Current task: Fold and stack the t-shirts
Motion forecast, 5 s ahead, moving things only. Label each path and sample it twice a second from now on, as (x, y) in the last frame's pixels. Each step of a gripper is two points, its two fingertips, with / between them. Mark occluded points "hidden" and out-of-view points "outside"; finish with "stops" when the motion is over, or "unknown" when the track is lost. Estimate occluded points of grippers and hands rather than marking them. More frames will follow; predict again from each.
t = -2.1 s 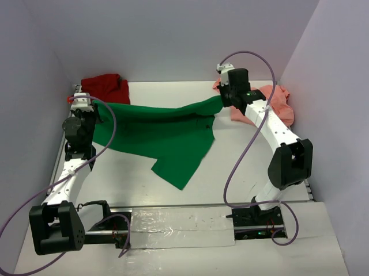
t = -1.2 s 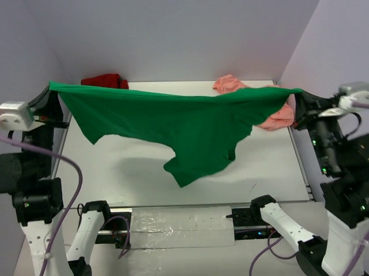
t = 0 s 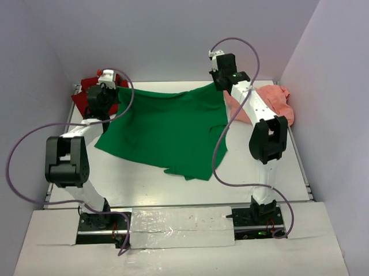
green t-shirt: (168, 130) (168, 129) (168, 127) (169, 102) (169, 72) (171, 82) (175, 88) (181, 115) (172, 131) (176, 132) (174, 131)
robot's left gripper: (118, 88)/(118, 88) (108, 95)/(108, 95) (105, 92)/(105, 92) (87, 54)/(87, 54) (48, 36)/(48, 36) (39, 29)/(39, 29) (35, 44)/(35, 44) (25, 81)/(25, 81) (70, 68)/(70, 68) (105, 88)/(105, 88) (113, 92)/(113, 92)
robot's right gripper: (221, 85)/(221, 85) (221, 87)/(221, 87) (235, 86)/(235, 86) (238, 41)/(238, 41) (284, 26)/(284, 26) (295, 12)/(295, 12) (301, 48)/(301, 48) (332, 87)/(332, 87) (276, 59)/(276, 59) (226, 77)/(226, 77) (221, 83)/(221, 83)

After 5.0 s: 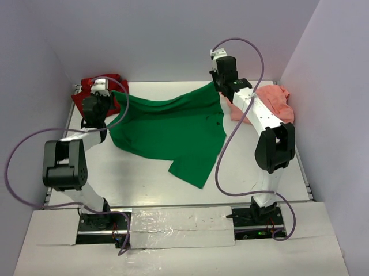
green t-shirt: (174, 131) (173, 129) (173, 126) (172, 124) (171, 124) (165, 121) (135, 116) (135, 110) (176, 97) (175, 88) (165, 87)
robot's left gripper: (113, 92)/(113, 92) (123, 75)/(123, 75) (112, 76)/(112, 76) (107, 81)/(107, 81) (107, 79)/(107, 79) (97, 69)/(97, 69) (30, 52)/(30, 52) (35, 75)/(35, 75) (97, 68)/(97, 68) (80, 53)/(80, 53) (62, 53)/(62, 53)
robot's right gripper: (221, 83)/(221, 83) (223, 81)/(223, 81) (234, 82)/(234, 82) (238, 85)/(238, 85) (233, 87)/(233, 87) (239, 77)/(239, 77) (231, 61)/(231, 61) (261, 60)/(261, 60) (287, 42)/(287, 42) (283, 46)/(283, 46) (273, 48)/(273, 48)

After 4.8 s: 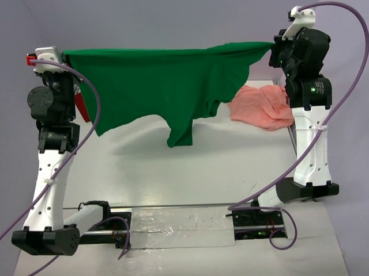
green t-shirt: (165, 85) (164, 92) (174, 107) (160, 153) (164, 163) (174, 144) (175, 144) (172, 136) (171, 132) stops
robot's left gripper: (65, 52)/(65, 52) (63, 55)/(63, 55) (22, 72)/(22, 72) (1, 115)/(1, 115) (57, 106)/(57, 106) (90, 105)/(90, 105) (106, 99)/(106, 99) (120, 76)/(120, 76) (127, 69)/(144, 73) (78, 72)/(98, 71) (85, 105)/(102, 104)
robot's right gripper: (275, 46)/(275, 46) (276, 47)/(276, 47) (318, 80)/(318, 80) (330, 118)/(330, 118) (300, 114)/(300, 114) (262, 97)/(262, 97) (241, 95)/(241, 95) (233, 87)/(233, 87) (226, 90)/(237, 88) (223, 93)/(236, 90) (221, 90)/(235, 87)

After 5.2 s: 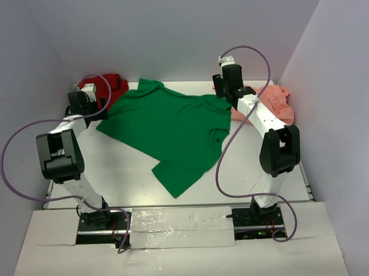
green t-shirt: (171, 131) (171, 131) (171, 131) (170, 133) (168, 142) (166, 146) (165, 148) stops
robot's left gripper: (90, 114)/(107, 113) (93, 123)/(109, 121) (99, 126)/(106, 125) (101, 131)/(101, 131) (99, 161)/(99, 161) (94, 180)/(95, 180) (72, 144)/(88, 144) (73, 121)/(87, 118) (73, 114)/(88, 112) stops
robot's right gripper: (221, 91)/(235, 87) (222, 91)/(235, 87) (222, 89)/(236, 86) (224, 84)/(238, 80) (223, 82)/(237, 78) (217, 85)/(231, 81) (207, 109)/(219, 104) (202, 101)/(214, 98) (213, 93)/(223, 94) (203, 98)/(212, 101) (205, 103)/(212, 105)

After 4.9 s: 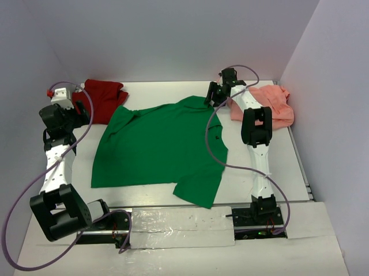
robot's left gripper: (72, 114)/(88, 111) (72, 115)/(88, 112) (72, 116)/(87, 113) (72, 116)/(88, 113) (73, 116)/(88, 113) (73, 116)/(88, 113) (74, 116)/(88, 113) (83, 118)/(95, 116) (105, 110)/(116, 110) (112, 112)/(122, 111) (112, 106)/(121, 106)
robot's right gripper: (205, 103)/(213, 106) (205, 99)/(212, 100) (206, 92)/(212, 93) (209, 97)/(215, 99) (208, 97)/(214, 101) (208, 99)/(212, 102) (208, 101)/(208, 101) (207, 102)/(207, 102) stops

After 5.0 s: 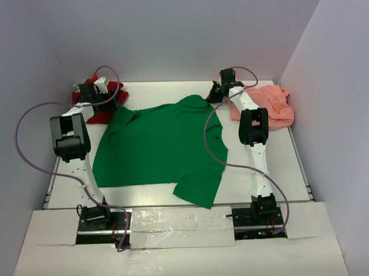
robot's left gripper: (112, 106)/(121, 105) (116, 106)/(121, 106) (118, 108)/(122, 108) (119, 109)/(119, 109) (115, 103)/(115, 103) (116, 103)/(118, 103) (116, 106)/(120, 106) (120, 108)/(121, 108) (120, 109)/(120, 109) (114, 100)/(114, 100) (113, 105)/(113, 105)
robot's right gripper: (205, 102)/(205, 102) (205, 102)/(205, 102) (205, 102)/(205, 102) (205, 102)/(205, 102) (205, 104)/(205, 104) (208, 100)/(208, 100) (209, 100)/(209, 100) (209, 100)/(209, 100) (209, 104)/(209, 104) (214, 100)/(214, 100) (219, 94)/(219, 94)

